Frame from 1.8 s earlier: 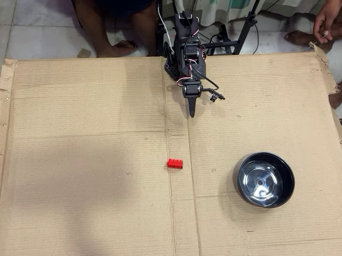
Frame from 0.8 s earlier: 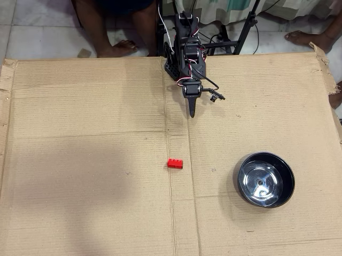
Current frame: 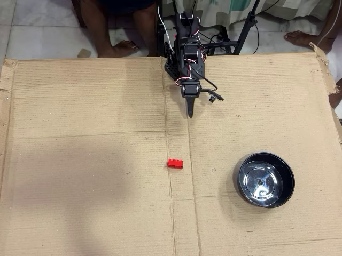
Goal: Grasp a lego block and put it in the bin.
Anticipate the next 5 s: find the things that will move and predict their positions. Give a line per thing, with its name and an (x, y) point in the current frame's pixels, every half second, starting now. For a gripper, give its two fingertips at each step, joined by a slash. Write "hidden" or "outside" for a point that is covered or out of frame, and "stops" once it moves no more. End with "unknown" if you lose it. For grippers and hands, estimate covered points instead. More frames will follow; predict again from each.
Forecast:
red lego block: (175, 164) (175, 164) (175, 164) (175, 164) (175, 164) (175, 164) (175, 164) (176, 164) (178, 167) (180, 170) (182, 170)
gripper: (191, 118)/(191, 118) (190, 118)/(190, 118) (197, 122)/(194, 121) (193, 134)/(175, 129) (181, 150)/(163, 141) (176, 151)/(164, 137) (181, 157)/(176, 139) (180, 170)/(176, 152) (177, 170)/(174, 152) (176, 170)/(175, 169) (177, 170)/(177, 169)

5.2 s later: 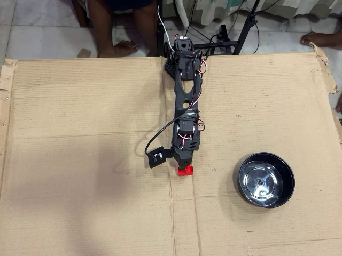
red lego block: (185, 170) (196, 171) (229, 164) (266, 162) (278, 169) (276, 176) (259, 180) (256, 181) stops
round black bin: (266, 180) (266, 180) (266, 180) (266, 180) (266, 180) (264, 178) (259, 174) stops
gripper: (181, 170)/(181, 170) (191, 170)/(191, 170) (221, 165)/(221, 165) (262, 162)/(261, 162) (279, 172)/(278, 172) (279, 175)/(269, 173) (259, 170)/(245, 163) (239, 153)/(227, 146) (214, 137)/(209, 133) (198, 118)/(198, 118) (193, 113)/(193, 113)

